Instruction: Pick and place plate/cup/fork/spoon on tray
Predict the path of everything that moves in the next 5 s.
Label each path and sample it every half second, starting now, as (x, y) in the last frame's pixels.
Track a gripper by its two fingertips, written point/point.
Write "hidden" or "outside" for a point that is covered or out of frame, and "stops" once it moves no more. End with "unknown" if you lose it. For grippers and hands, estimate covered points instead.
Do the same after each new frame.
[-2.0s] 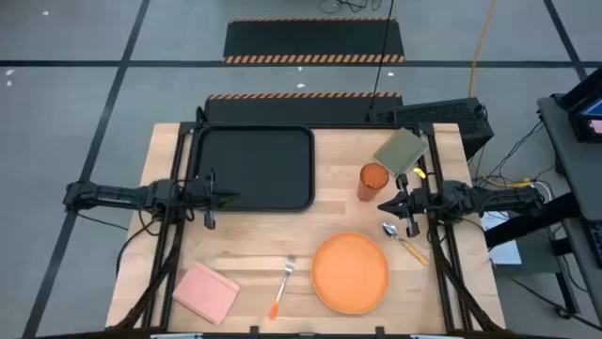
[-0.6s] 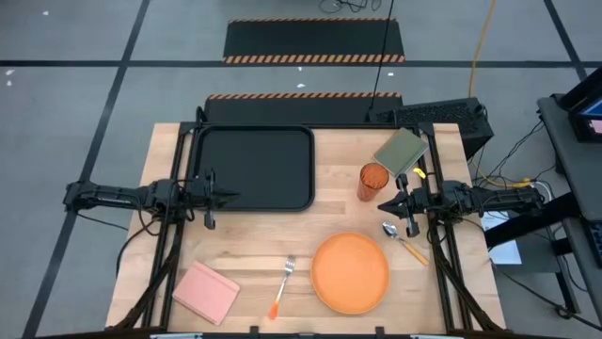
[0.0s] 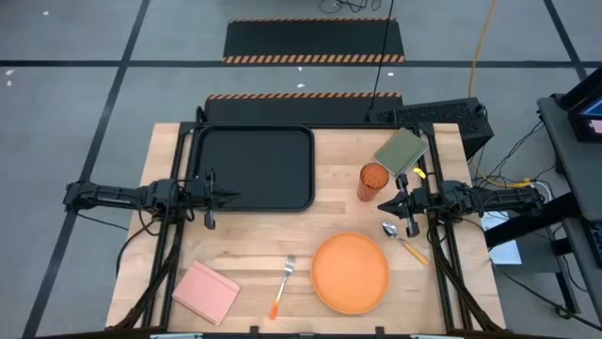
robot's left gripper: (240, 196)/(240, 198) (240, 196)/(240, 198) (240, 196)/(240, 198) (240, 196)/(240, 198) (240, 196)/(240, 198) (240, 196)/(240, 198) (233, 189)/(233, 191) (228, 179)/(228, 182) (244, 173)/(244, 176) (272, 194)/(272, 196) (282, 200)/(282, 202)
robot's right gripper: (377, 209)/(377, 209) (377, 209)/(377, 209) (377, 209)/(377, 209) (377, 209)/(377, 209) (377, 209)/(377, 209) (378, 208)/(378, 208) (379, 206)/(379, 206) (379, 201)/(379, 201) (379, 197)/(379, 197) (369, 187)/(369, 187) (370, 188)/(371, 180)

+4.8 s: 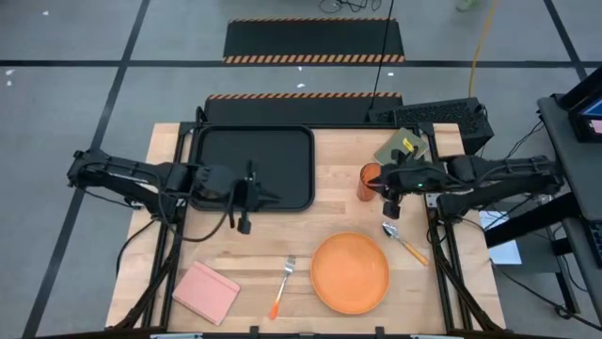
translucent orange cup: (373, 182) (373, 182) (373, 182) (373, 182) (356, 194) (339, 206) (322, 218) (321, 206) (319, 194) stops
robot's left gripper: (281, 198)/(281, 201) (282, 200)/(282, 203) (282, 200)/(282, 203) (283, 200)/(282, 203) (288, 191)/(288, 193) (306, 186)/(306, 200) (315, 201)/(310, 215) (323, 209)/(317, 224) (316, 187)/(316, 202) (299, 179)/(301, 196) (296, 185)/(298, 208)
robot's right gripper: (368, 187)/(369, 183) (370, 190)/(371, 179) (374, 194)/(374, 184) (377, 192)/(377, 191) (363, 194)/(363, 194) (345, 203)/(345, 203) (334, 229)/(334, 229) (327, 232)/(327, 232) (325, 201)/(325, 201) (326, 202)/(326, 202) (325, 207)/(325, 207)

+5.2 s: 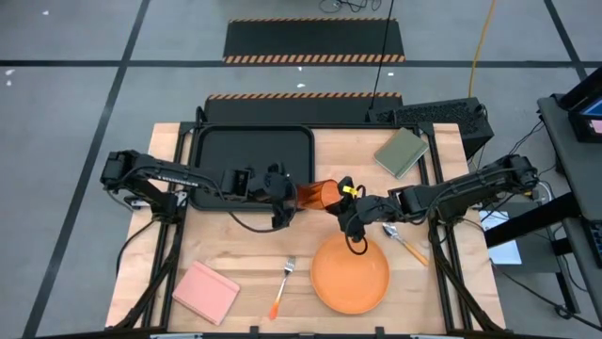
translucent orange cup: (317, 195) (316, 195) (315, 196) (313, 195) (312, 195) (312, 194) (311, 194) (307, 191) (296, 185) (287, 171) (282, 160)
robot's left gripper: (298, 187)/(300, 210) (298, 186)/(299, 209) (300, 191)/(300, 214) (294, 188)/(294, 212) (299, 193)/(296, 217) (301, 195)/(298, 214) (299, 190)/(295, 210) (294, 185)/(291, 205) (286, 177)/(283, 197) (288, 174)/(287, 195) (289, 161)/(293, 180)
robot's right gripper: (324, 207)/(324, 207) (324, 207)/(324, 207) (324, 207)/(324, 207) (322, 205)/(322, 205) (322, 205)/(322, 205) (322, 205)/(322, 205) (322, 206)/(321, 199) (321, 203)/(321, 192) (328, 196)/(331, 177) (327, 190)/(334, 169) (304, 186)/(308, 163)

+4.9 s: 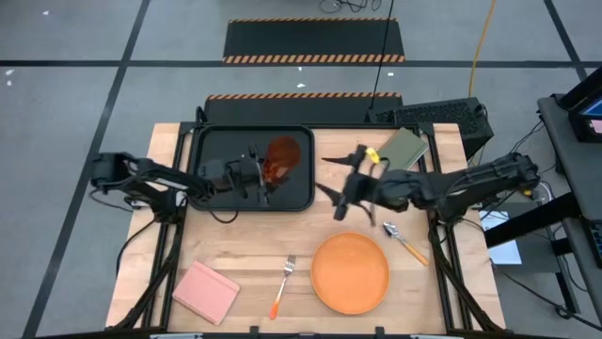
translucent orange cup: (280, 159) (284, 162) (285, 163) (289, 163) (296, 165) (300, 169) (300, 175) (301, 177) (300, 180) (300, 182) (286, 173)
robot's left gripper: (286, 160)/(290, 179) (289, 159)/(295, 178) (287, 157)/(295, 176) (286, 155)/(296, 177) (283, 158)/(293, 180) (255, 147)/(267, 165) (269, 164)/(272, 181) (286, 172)/(284, 191) (290, 180)/(286, 195) (289, 184)/(284, 194) (288, 188)/(287, 190)
robot's right gripper: (313, 182)/(320, 159) (293, 180)/(295, 158) (295, 175)/(295, 165) (295, 170)/(295, 169) (300, 172)/(300, 172) (300, 178)/(300, 178) (301, 181)/(301, 181) (303, 184)/(302, 182) stops

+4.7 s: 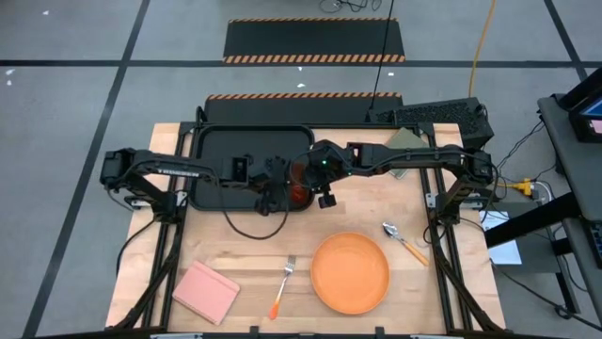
translucent orange cup: (300, 183) (277, 167) (254, 150) (235, 137) hidden hidden hidden hidden (214, 130) stops
robot's left gripper: (291, 185)/(287, 194) (284, 184)/(284, 185) (256, 161)/(256, 161) (241, 151)/(241, 152) (231, 144)/(231, 144) (222, 133)/(222, 134) (222, 131)/(222, 132) (220, 130)/(221, 130) (219, 128)/(221, 130) (219, 126)/(221, 127) (217, 123)/(219, 125)
robot's right gripper: (301, 187)/(300, 180) (307, 184)/(306, 176) (331, 200)/(330, 193) (343, 203)/(342, 196) stops

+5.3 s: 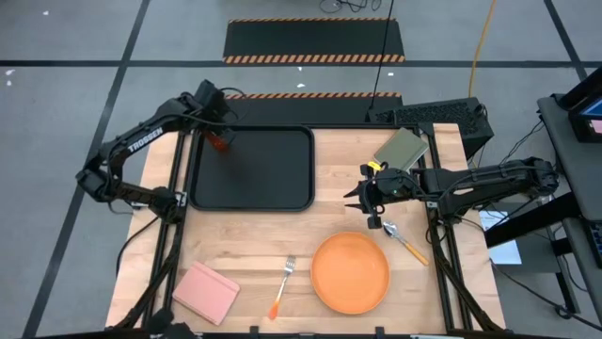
orange plate: (350, 273) (350, 273) (350, 273) (350, 273) (350, 273) (350, 273) (350, 273) (350, 273) (352, 266) (350, 261) (336, 250)
robot's left gripper: (220, 125)/(222, 127) (214, 124)/(216, 126) (221, 139)/(222, 141) (252, 177)/(253, 180) (282, 218)/(282, 222) (288, 222)/(288, 226) stops
robot's right gripper: (344, 204)/(344, 197) (344, 204)/(344, 197) (343, 206)/(343, 199) (357, 251)/(357, 244) (382, 299)/(379, 291) (398, 320)/(394, 312) (384, 308)/(380, 299) (385, 303)/(380, 293) (379, 295)/(378, 293) (377, 294)/(377, 294) (360, 283)/(360, 283)

